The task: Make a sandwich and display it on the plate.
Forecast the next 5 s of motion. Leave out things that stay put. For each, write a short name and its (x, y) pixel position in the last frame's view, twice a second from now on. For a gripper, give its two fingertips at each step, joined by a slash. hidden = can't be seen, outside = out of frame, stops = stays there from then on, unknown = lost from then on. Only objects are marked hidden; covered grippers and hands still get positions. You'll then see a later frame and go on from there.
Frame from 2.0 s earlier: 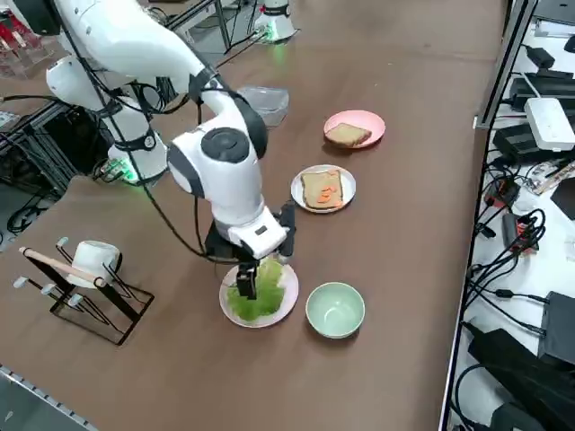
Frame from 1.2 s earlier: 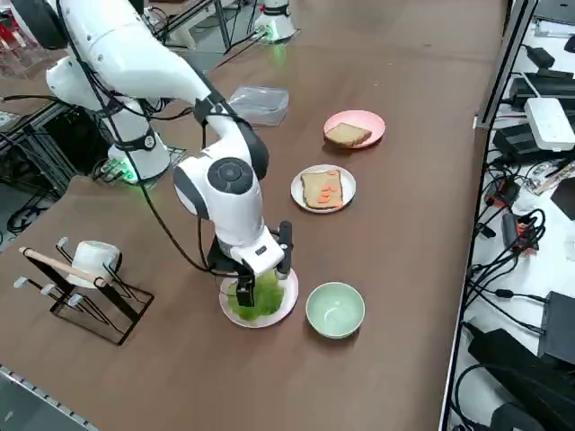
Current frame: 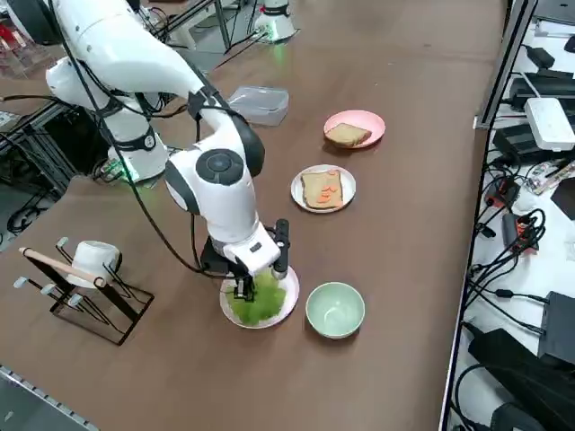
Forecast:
green lettuce leaf: (256, 296) (281, 252) (306, 207) (323, 184) (331, 183) (339, 182) (335, 184) (331, 186) (327, 189) stops
gripper: (250, 296)/(251, 294) (260, 264)/(261, 262) (301, 200)/(301, 198) (318, 180)/(318, 179) (332, 176)/(331, 175) (335, 179)/(334, 177) (332, 183)/(331, 182) (326, 184)/(325, 183) (324, 185)/(323, 182) (327, 189)/(323, 171) (335, 173)/(330, 153)

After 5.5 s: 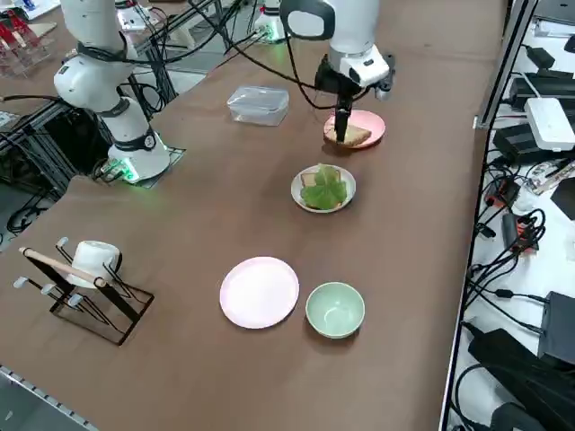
plain bread slice: (348, 135) (348, 135) (348, 135) (348, 135) (350, 135) (350, 136) (351, 135) (351, 133) (351, 131) (353, 124) (355, 110)
gripper: (340, 140)/(346, 116) (340, 128)/(351, 107) (342, 138)/(354, 117) (335, 144)/(348, 123) (334, 145)/(348, 124) (335, 150)/(348, 130) (336, 149)/(348, 131) (339, 146)/(346, 136) (340, 138)/(341, 137) (343, 130)/(344, 130) (353, 111)/(354, 110)

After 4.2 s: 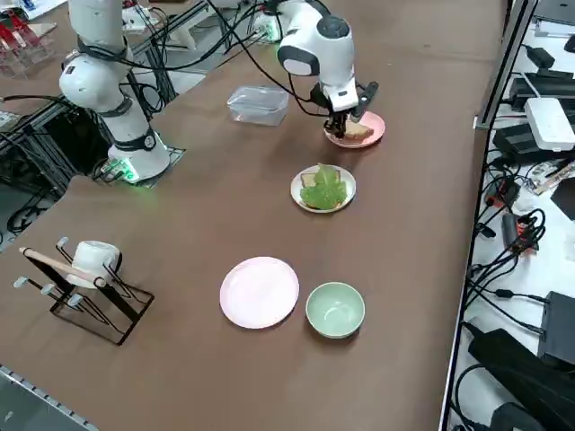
plain bread slice: (351, 130) (354, 117) (356, 104) (350, 106) (334, 123) (323, 140) (323, 152) (323, 165) hidden hidden hidden
gripper: (341, 134)/(341, 134) (349, 122)/(349, 122) (353, 101)/(353, 100) (341, 104)/(341, 104) (327, 129)/(327, 128) (322, 153)/(322, 152) (320, 167)/(320, 166) (321, 170)/(321, 169) (323, 176)/(323, 175) stops

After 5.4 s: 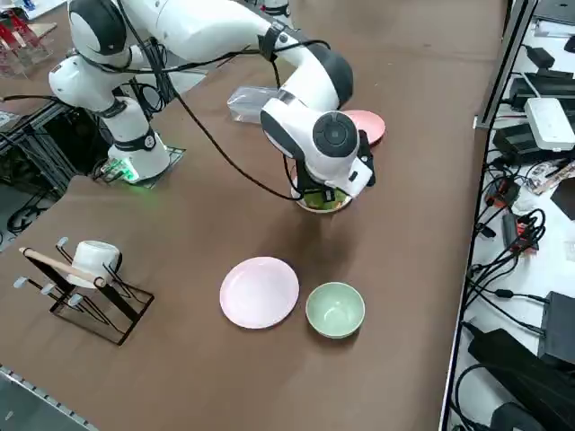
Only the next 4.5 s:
gripper: (322, 183)/(321, 182) (322, 188)/(321, 183) (327, 197)/(323, 176) (334, 200)/(327, 166) (340, 181)/(335, 145) (333, 146)/(335, 111) (318, 95)/(330, 68) (291, 67)/(309, 45) (263, 56)/(284, 34) (260, 56)/(281, 34)

